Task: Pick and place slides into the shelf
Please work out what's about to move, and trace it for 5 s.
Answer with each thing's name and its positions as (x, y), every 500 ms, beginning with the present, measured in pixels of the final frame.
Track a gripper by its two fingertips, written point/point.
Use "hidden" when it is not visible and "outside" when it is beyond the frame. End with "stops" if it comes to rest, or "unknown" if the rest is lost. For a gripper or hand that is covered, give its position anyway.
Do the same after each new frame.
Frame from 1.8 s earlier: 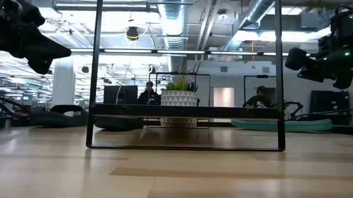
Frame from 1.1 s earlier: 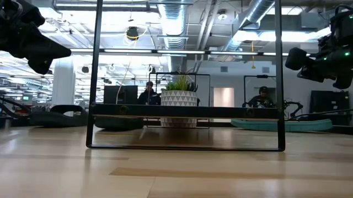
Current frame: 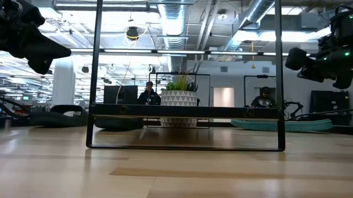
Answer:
robot's right gripper: (298, 77)/(298, 77) (298, 77)/(298, 77) (298, 77)/(298, 77) (299, 76)/(299, 76) (289, 77)/(289, 77) (272, 90)/(272, 90) (268, 89)/(270, 90) (281, 90)/(283, 91) (279, 89)/(281, 90) (273, 82)/(275, 83) (271, 89)/(277, 92)

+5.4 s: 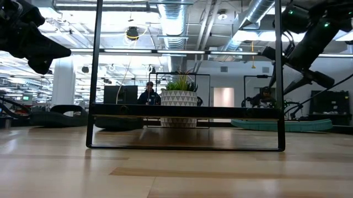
teal slide sandal: (281, 122) (281, 122) (281, 122) (281, 122) (282, 121) (285, 115) (283, 102) (274, 88) (261, 74) (238, 74) (214, 74)
robot's right gripper: (269, 89)/(280, 95) (265, 104)/(278, 109) (260, 111)/(272, 116) (262, 113)/(268, 116) (267, 115)/(267, 115) (268, 106)/(268, 106) (267, 91)/(267, 91) (259, 76)/(259, 76) (248, 61)/(248, 61) (227, 57)/(227, 58) (206, 57)/(206, 57)

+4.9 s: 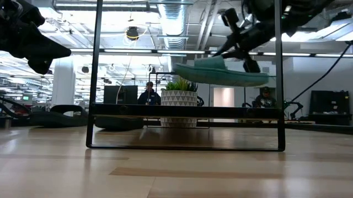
teal slide sandal: (220, 74) (195, 75) (182, 80) (180, 89) (179, 97) (180, 98) (181, 98) (181, 98) (180, 99) (180, 101) (179, 103)
robot's right gripper: (212, 58)/(212, 58) (188, 60)/(188, 60) (176, 64)/(176, 64) (174, 72)/(174, 72) (172, 83)/(172, 83) (174, 86)/(174, 86) (174, 84)/(175, 86) (173, 83)/(174, 86) (173, 84)/(176, 88) (171, 92)/(174, 97) (169, 90)/(175, 98)

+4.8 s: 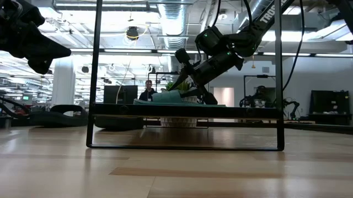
robot's right gripper: (170, 91)/(174, 98) (169, 88)/(175, 98) (171, 88)/(177, 96) (182, 77)/(188, 84) (199, 42)/(204, 49) (226, 19)/(227, 22) (254, 7)/(254, 12) (268, 5)/(265, 9) outside outside outside

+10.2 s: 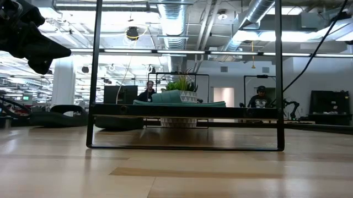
teal slide sandal: hidden hidden hidden hidden hidden hidden (352, 121) (350, 67) (320, 26) (264, 29) (240, 40)
robot's right gripper: outside outside outside outside outside outside outside outside outside (251, 6)/(251, 6) (209, 23)/(209, 23)

